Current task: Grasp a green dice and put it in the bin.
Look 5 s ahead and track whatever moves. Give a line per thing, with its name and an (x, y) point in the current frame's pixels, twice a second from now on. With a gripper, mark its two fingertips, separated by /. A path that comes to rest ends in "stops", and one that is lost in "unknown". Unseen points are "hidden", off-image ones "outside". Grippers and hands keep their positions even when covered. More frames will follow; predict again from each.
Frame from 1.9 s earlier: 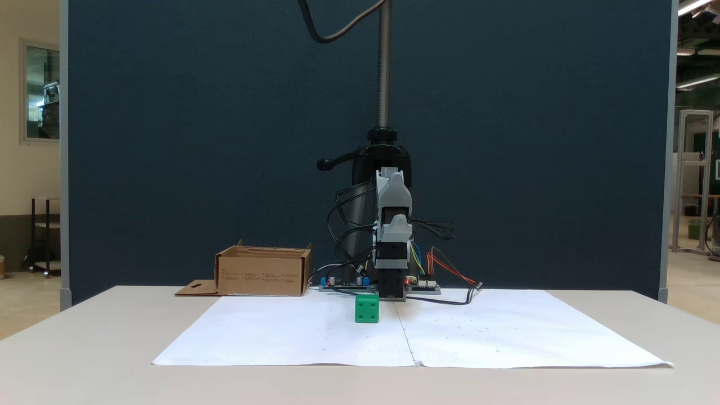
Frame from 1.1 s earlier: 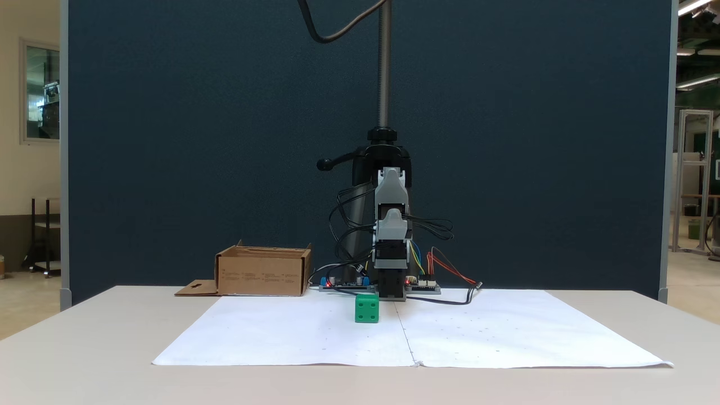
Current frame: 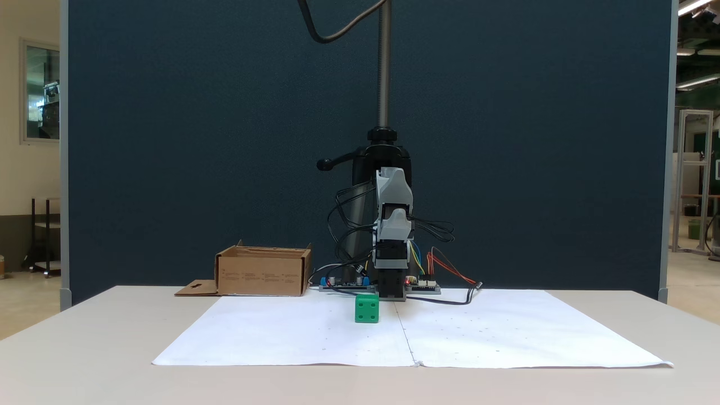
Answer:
grey robot gripper: (397, 170)/(399, 210) (397, 170)/(399, 210) (388, 238)/(390, 275) (389, 226)/(389, 264) (395, 248)/(393, 256) (392, 255)/(391, 255) (386, 258)/(386, 257) (377, 265)/(378, 263) (367, 272)/(371, 270) (365, 275)/(368, 272) (364, 278)/(368, 276)

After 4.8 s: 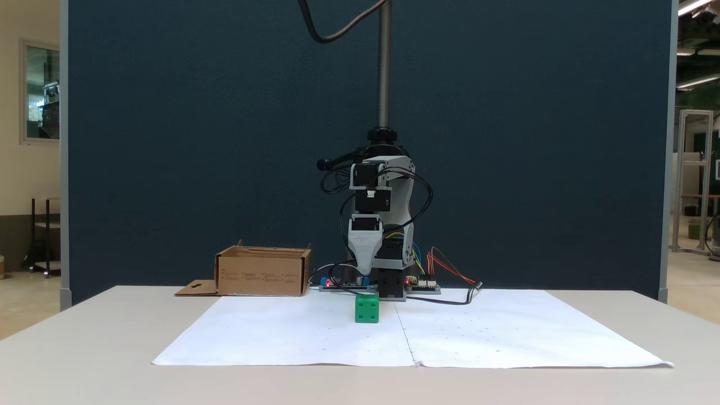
grey robot gripper: (364, 276)/(368, 273) (364, 281)/(368, 279) (364, 286)/(368, 283) (362, 288)/(367, 286) (362, 294)/(367, 291) (363, 304)/(367, 301) (363, 308)/(368, 306) (363, 317)/(368, 312) (364, 321)/(368, 315) stops

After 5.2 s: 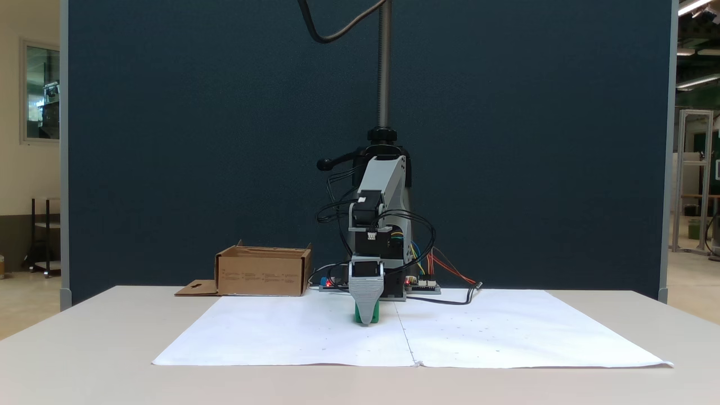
green dice: (367, 308) (366, 308) (364, 308) (337, 269) (294, 235) (269, 232) hidden hidden hidden hidden hidden
grey robot gripper: (366, 326)/(369, 317) (364, 324)/(368, 316) (362, 324)/(367, 316) (326, 281)/(342, 277) (277, 245)/(303, 245) (250, 240)/(280, 244) (246, 241)/(282, 249) (278, 205)/(307, 230) (354, 219)/(363, 246) (384, 268)/(386, 289) (396, 311)/(395, 311)

